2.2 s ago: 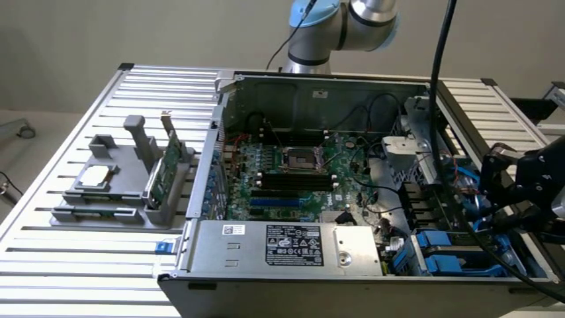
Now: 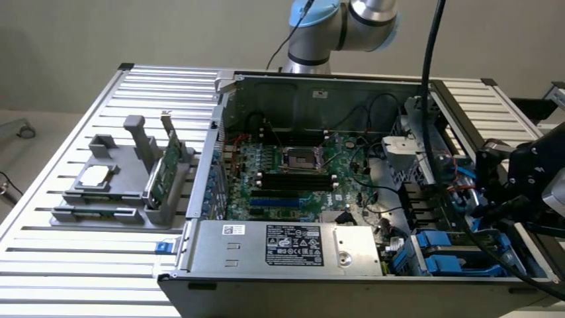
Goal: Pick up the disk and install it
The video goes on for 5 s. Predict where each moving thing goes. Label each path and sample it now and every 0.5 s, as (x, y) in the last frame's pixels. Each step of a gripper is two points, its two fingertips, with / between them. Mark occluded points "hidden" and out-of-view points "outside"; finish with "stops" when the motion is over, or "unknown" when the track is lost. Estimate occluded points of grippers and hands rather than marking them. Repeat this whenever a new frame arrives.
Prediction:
blue and red cable bundle: (467, 194) (464, 195) (462, 195) (459, 196) (457, 196) stops
gripper: (479, 215)/(484, 219) (474, 214)/(479, 219) (464, 214)/(469, 219) (456, 215)/(461, 219) (452, 217)/(457, 221) (452, 218)/(457, 222) (452, 218)/(457, 222) (455, 217)/(460, 221) (458, 217)/(462, 221) (460, 218)/(465, 223) (462, 219)/(466, 224)

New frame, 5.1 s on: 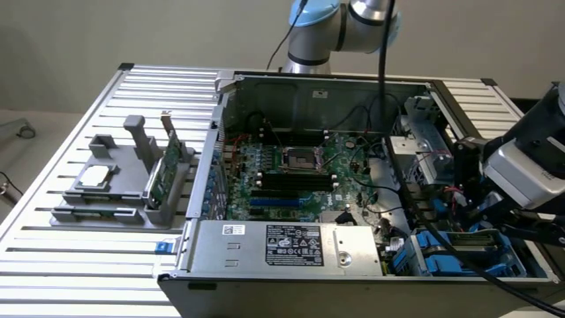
blue and red cable bundle: (455, 196) (456, 196) (458, 196) (460, 196) (463, 196) (465, 197) stops
gripper: (462, 219)/(467, 224) (464, 220)/(468, 225) (465, 221)/(469, 226) (466, 222)/(470, 227) (468, 224)/(471, 230) (471, 229)/(474, 234) (473, 230)/(476, 235) (475, 229)/(478, 234) (477, 231)/(480, 236) (478, 234)/(481, 239) (474, 234)/(477, 240)

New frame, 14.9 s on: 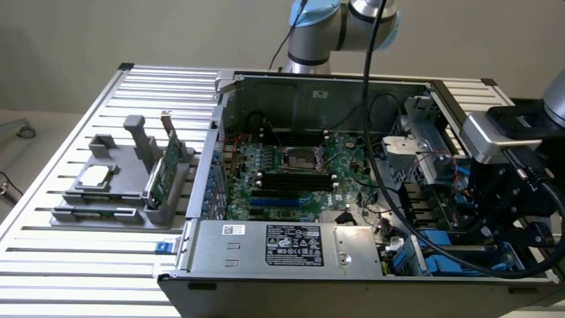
gripper: (471, 232)/(474, 237) (470, 233)/(473, 238) (470, 233)/(473, 238) (469, 229)/(475, 240) (473, 216)/(486, 240) (481, 203)/(499, 233) (488, 196)/(507, 226) stops

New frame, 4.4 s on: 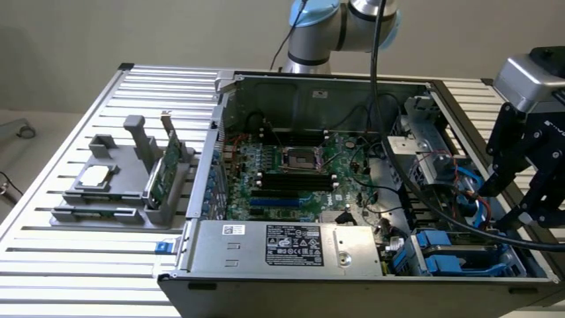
gripper: (488, 196)/(507, 226) (488, 196)/(507, 226) (482, 196)/(501, 226) (469, 196)/(486, 225) (459, 197)/(476, 227) (456, 195)/(471, 224) (453, 195)/(469, 223) (452, 196)/(467, 224) (451, 197)/(465, 223) (452, 202)/(461, 218) (452, 202)/(461, 218)

